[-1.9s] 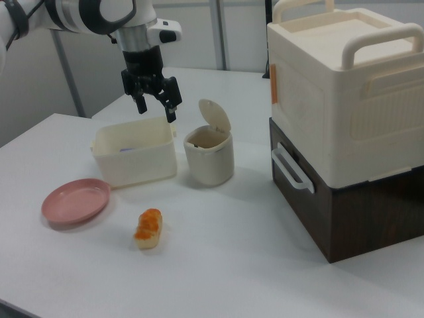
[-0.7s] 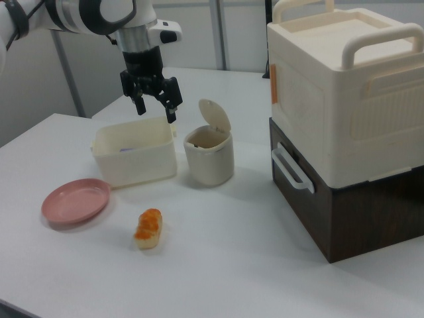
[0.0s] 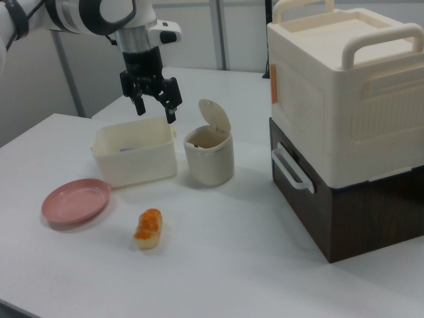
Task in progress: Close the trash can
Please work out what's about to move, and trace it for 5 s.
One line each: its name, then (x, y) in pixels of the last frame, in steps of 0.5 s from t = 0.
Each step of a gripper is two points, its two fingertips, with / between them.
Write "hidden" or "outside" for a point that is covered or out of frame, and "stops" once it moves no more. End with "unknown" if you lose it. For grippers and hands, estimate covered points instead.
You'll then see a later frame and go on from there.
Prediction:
gripper: (172, 121)/(144, 114) (171, 125)/(144, 118) (171, 125)/(144, 118) (170, 126)/(145, 120) (168, 125)/(167, 125) (194, 114)/(193, 114) (208, 95)/(207, 95) (214, 89)/(214, 89) (219, 95)/(219, 95) (218, 98)/(218, 98) (218, 99)/(218, 99)

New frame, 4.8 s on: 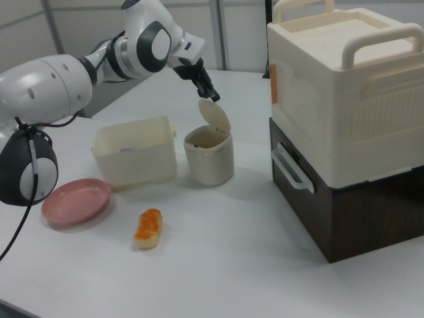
gripper: (218, 99)/(218, 99) (216, 101)/(216, 101) (214, 111)/(214, 111) (209, 120)/(209, 120) (204, 130)/(204, 129) (202, 137)/(202, 136) (200, 139)/(200, 139) (199, 142)/(199, 142) (197, 143)/(197, 143) (205, 138)/(205, 138) (215, 119)/(215, 119)

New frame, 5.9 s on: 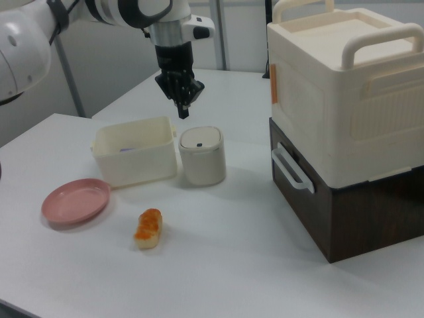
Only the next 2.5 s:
gripper: (186, 117)/(185, 117) (175, 121)/(172, 120) (184, 119)/(156, 112) (172, 119)/(142, 113) (178, 116)/(149, 109) (174, 119)/(145, 112)

